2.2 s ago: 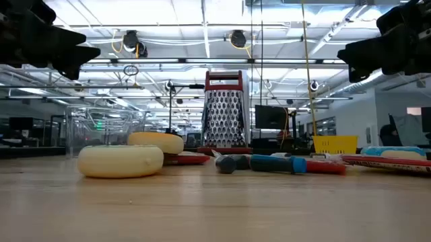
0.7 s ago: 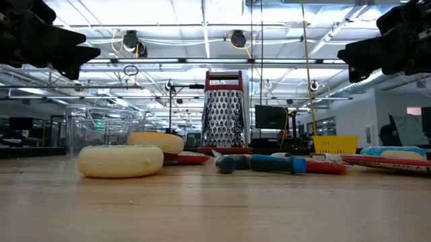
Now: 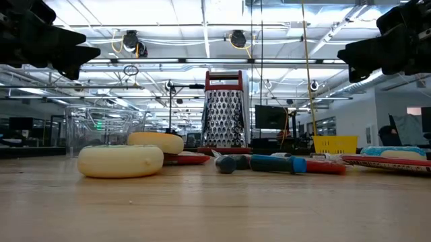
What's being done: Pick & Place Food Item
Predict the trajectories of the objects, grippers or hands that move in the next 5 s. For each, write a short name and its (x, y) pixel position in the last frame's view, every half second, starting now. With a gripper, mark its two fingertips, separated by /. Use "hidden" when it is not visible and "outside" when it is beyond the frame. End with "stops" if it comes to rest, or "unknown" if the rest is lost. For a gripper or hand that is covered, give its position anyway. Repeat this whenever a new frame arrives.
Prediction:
robot's right gripper: (346, 68)/(339, 72) (346, 68)/(339, 72) (345, 55)/(338, 61) (345, 19)/(337, 29) (333, 67)/(329, 86) (380, 119)/(385, 121) (389, 129)/(394, 128) (405, 149)/(412, 145) (395, 158)/(405, 156) (393, 153)/(405, 153) (389, 155)/(401, 153)

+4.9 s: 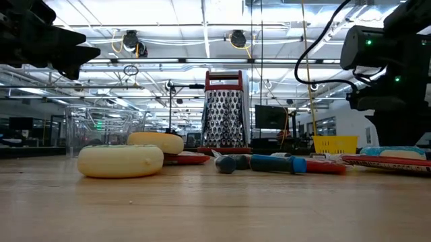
blue frosted donut: (393, 155) (393, 155) (393, 155) (393, 155) (363, 140) (312, 91) (292, 54) (284, 33) (289, 58) (305, 85) (319, 98)
robot's right gripper: (389, 153)/(402, 153) (389, 159)/(401, 157) (389, 159)/(399, 157) (389, 157)/(395, 156) (356, 140)/(361, 143) (305, 94)/(308, 101) (281, 52)/(281, 60) (282, 30)/(283, 35) (288, 58)/(291, 60) (310, 84)/(316, 83) (319, 96)/(325, 95)

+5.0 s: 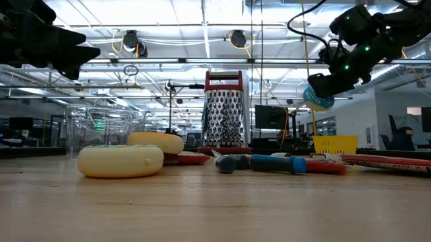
blue frosted donut: (319, 98) (327, 116) (333, 130) (333, 130) (330, 134) (329, 136) (328, 137) (326, 137) (327, 136) (330, 138) (333, 141)
robot's right gripper: (319, 96)/(325, 95) (329, 116)/(332, 115) (334, 128)/(337, 127) (334, 129)/(339, 127) (330, 130)/(342, 126) (324, 130)/(336, 128) (323, 143)/(334, 140) (325, 142)/(332, 140) (334, 138)/(336, 137) (341, 133)/(343, 132) (341, 134)/(343, 133)

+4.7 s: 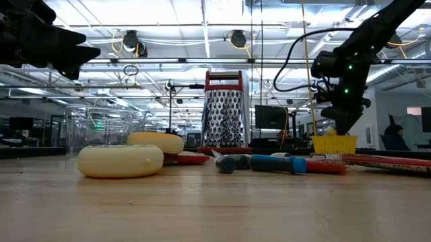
robot's left gripper: (100, 52)/(86, 39) (100, 52)/(86, 39) (100, 52)/(86, 39) (100, 52)/(86, 39) (100, 52)/(86, 39) (100, 52)/(86, 39) (100, 52)/(86, 39) (100, 51)/(86, 38) (100, 51)/(86, 38) (94, 6)/outside (113, 33)/(105, 9)
robot's right gripper: (342, 134)/(343, 133) (340, 135)/(344, 132) (337, 131)/(347, 127) (309, 114)/(317, 118) (273, 77)/(275, 87) (266, 65)/(262, 79) (240, 81)/(231, 91) (273, 61)/(263, 74) (333, 26)/(317, 44) (336, 18)/(319, 37) (337, 19)/(319, 36)

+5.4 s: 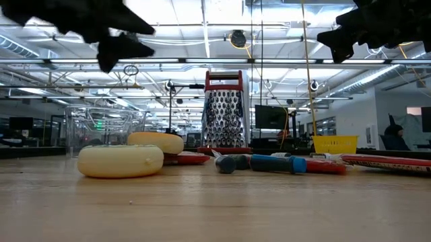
chocolate frosted donut: (156, 143) (156, 143) (157, 144) (158, 145) (160, 137) (173, 102) hidden hidden (246, 1) (251, 20) (252, 21)
robot's left gripper: (158, 54)/(158, 35) (174, 115)/(172, 112) (157, 135)/(157, 140) (157, 125)/(156, 132) (161, 153)/(161, 163) (172, 107)/(174, 107) outside outside outside (258, 11)/outside (259, 6)/outside
robot's right gripper: (336, 20)/(319, 36) (335, 23)/(318, 39) (335, 24)/(318, 40) (335, 24)/(318, 40) (335, 24)/(318, 40) (335, 24)/(318, 40) (327, 15)/(310, 33) outside/(286, 2) outside (279, 1)/(259, 14) (271, 16)/(255, 23)

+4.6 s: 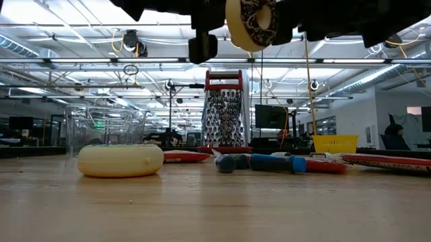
chocolate frosted donut: (251, 22) (252, 21) (253, 21) (255, 25) (266, 49) (285, 83) (316, 110) (331, 121) (331, 132) (330, 131) (333, 136)
robot's left gripper: (259, 7)/outside (259, 6)/outside (259, 10)/outside (249, 15)/outside outside (201, 20)/outside (169, 3)/outside (163, 25)/(167, 6) stops
robot's right gripper: (277, 8)/(257, 20) (269, 15)/(256, 22) (265, 17)/(260, 19) (267, 24)/(263, 26) (278, 33)/(275, 36) (291, 80)/(292, 81) (325, 107)/(327, 107) (337, 119)/(339, 119) (334, 127)/(338, 127) (327, 124)/(337, 124) (323, 117)/(334, 117)

